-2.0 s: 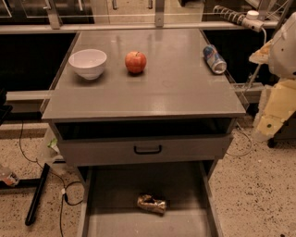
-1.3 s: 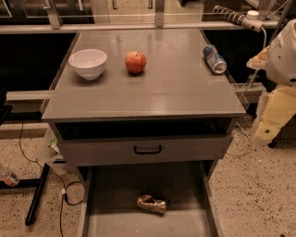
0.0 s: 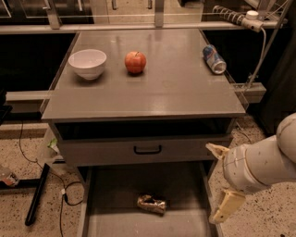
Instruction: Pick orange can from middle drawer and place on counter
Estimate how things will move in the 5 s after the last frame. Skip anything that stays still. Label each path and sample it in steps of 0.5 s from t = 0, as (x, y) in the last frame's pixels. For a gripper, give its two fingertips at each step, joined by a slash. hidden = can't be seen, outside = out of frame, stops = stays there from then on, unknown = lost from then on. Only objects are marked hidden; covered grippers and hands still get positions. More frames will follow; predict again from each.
robot gripper with tan fingers: (207, 145)/(213, 221) (204, 148)/(210, 222) (194, 157)/(198, 224) (185, 165)/(186, 227) (176, 174)/(174, 229) (171, 178)/(168, 232) (166, 181)/(162, 233) (162, 181)/(157, 232) (160, 181)/(154, 230) (157, 184)/(151, 226) (153, 191)/(148, 216)

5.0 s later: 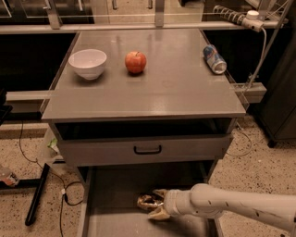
crushed orange can: (152, 204) (152, 204) (152, 204) (158, 200) (167, 191) (181, 172) (195, 145) (197, 139) (203, 119) (208, 82) (198, 56)
robot gripper with tan fingers: (153, 191)/(148, 216) (153, 193)/(149, 212) (153, 193)/(149, 212) (159, 189)/(155, 208) (167, 181)/(165, 201) (180, 160)/(178, 183) (194, 134)/(192, 158) (195, 126)/(193, 152) (200, 104)/(198, 134) (205, 66)/(204, 98) (197, 41)/(195, 69)

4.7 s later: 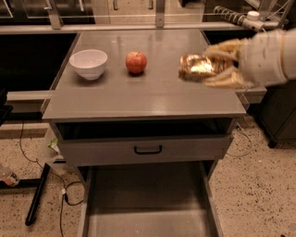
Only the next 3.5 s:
crushed orange can: (206, 68) (193, 51) (178, 57) (175, 75) (175, 82) stops
robot gripper with tan fingers: (203, 52)/(203, 83) (193, 35)/(191, 62) (181, 42)/(178, 67) (178, 61)/(174, 83) (177, 69)/(173, 89) (177, 69)/(173, 89) (179, 70)/(174, 93) (180, 70)/(175, 97)

